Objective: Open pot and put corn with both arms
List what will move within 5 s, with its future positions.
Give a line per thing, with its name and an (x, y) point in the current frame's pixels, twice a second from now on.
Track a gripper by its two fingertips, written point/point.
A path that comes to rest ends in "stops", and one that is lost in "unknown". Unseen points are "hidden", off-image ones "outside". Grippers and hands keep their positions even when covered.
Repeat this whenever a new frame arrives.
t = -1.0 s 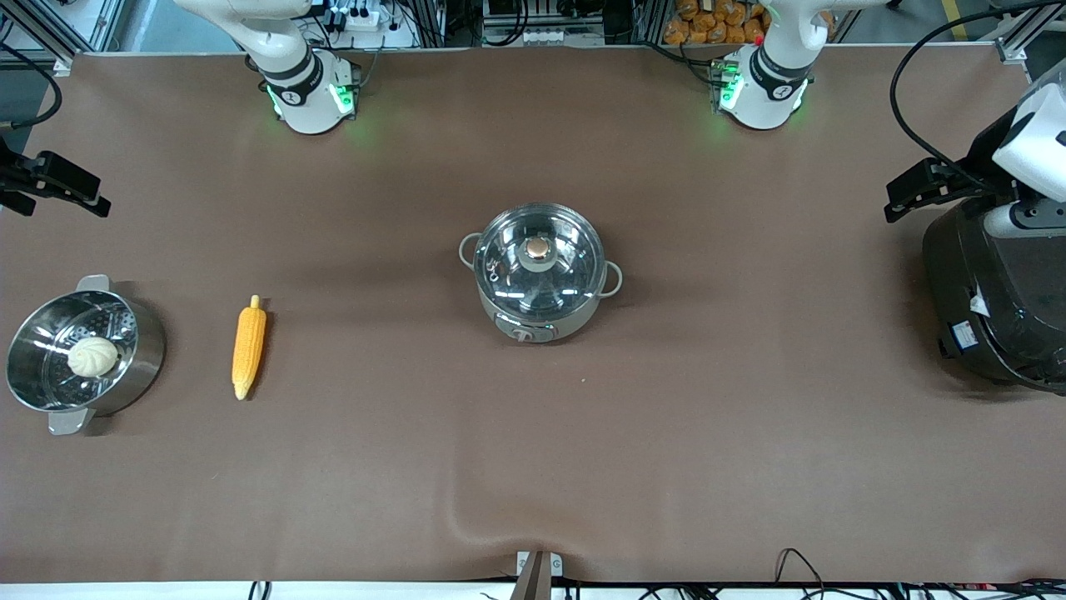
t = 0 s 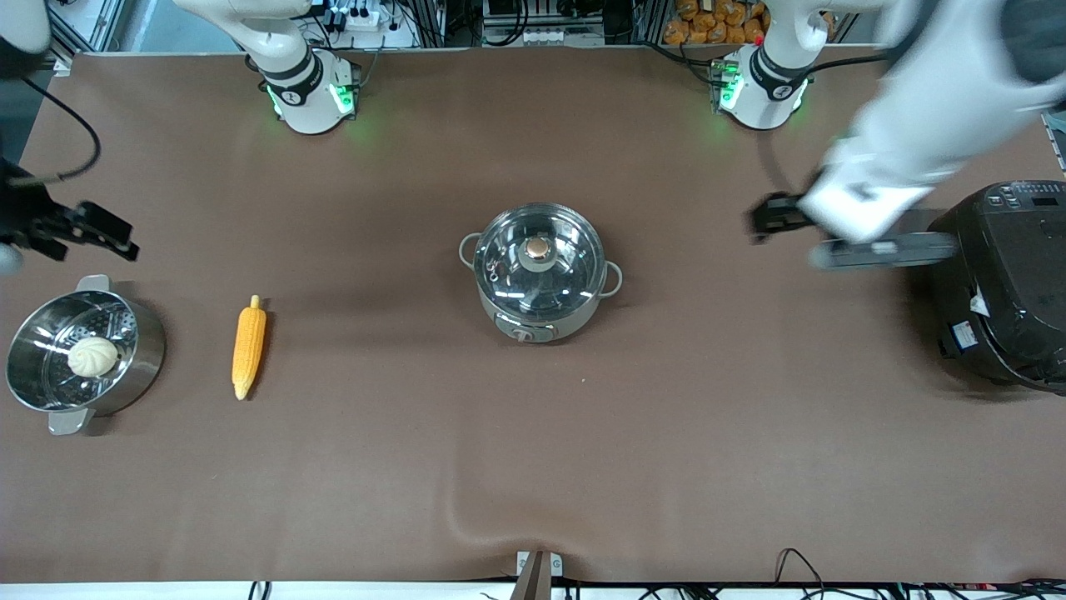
yellow corn cob: (248, 348) (248, 348) (248, 348) (248, 348) (248, 348) (250, 350) (251, 352) (253, 340) (282, 324) (455, 286) (522, 265)
glass lid with knob: (538, 258) (538, 258) (538, 258) (538, 258) (538, 258) (538, 258) (538, 258) (632, 282) (728, 307) (788, 331) (776, 325)
robot's left gripper: (755, 238)/(820, 234) (571, 242)/(626, 230) (521, 245)/(570, 234) (519, 253)/(567, 242) (522, 253)/(563, 242) (524, 253)/(548, 247) (524, 254)/(548, 247) (575, 258)/(603, 249) (725, 305)/(755, 297) (782, 330)/(808, 324) (771, 321)/(793, 316)
robot's right gripper: (69, 256)/(135, 255) (116, 279)/(174, 277) (165, 302)/(215, 301) (211, 331)/(256, 330) (233, 341)/(265, 341) (237, 342)/(264, 341) (244, 344)/(259, 344) (234, 339)/(248, 338) (265, 319)/(281, 317) (453, 272)/(468, 273) (518, 252)/(532, 255)

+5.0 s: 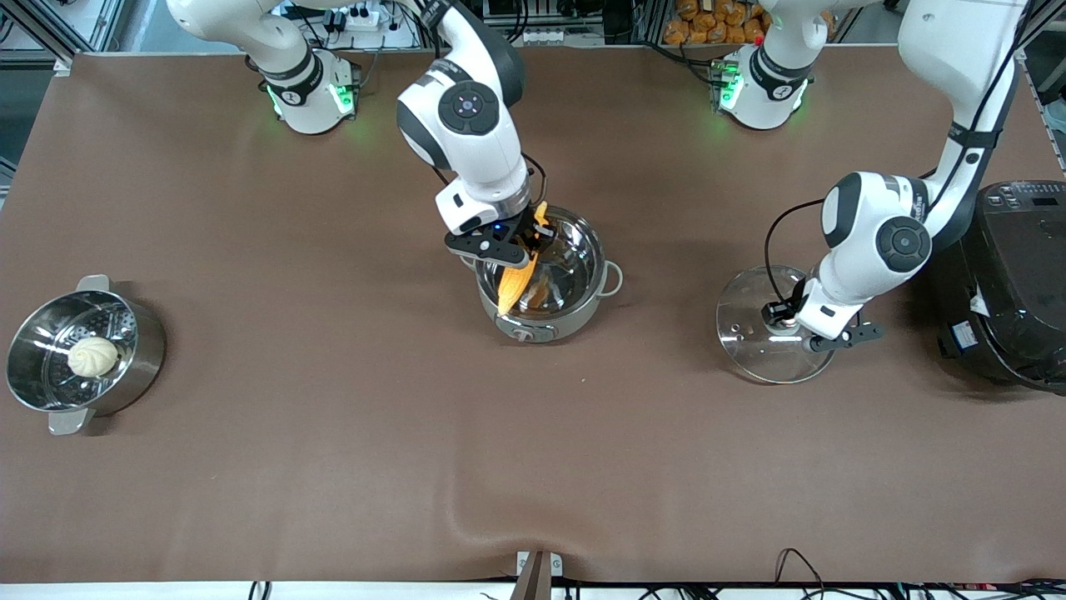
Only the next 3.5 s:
robot's left gripper: (771, 321)/(794, 316) (773, 317)/(795, 312) (781, 333)/(823, 324) (834, 297)/(893, 286) (858, 267)/(924, 256) (891, 246)/(962, 238) (898, 232)/(969, 223) (900, 212)/(971, 203)
robot's right gripper: (518, 252)/(532, 255) (491, 255)/(531, 266) (374, 281)/(425, 295) (237, 304)/(293, 311) (148, 242)/(211, 244) (78, 190)/(146, 194) (57, 200)/(127, 204) (65, 223)/(134, 225)

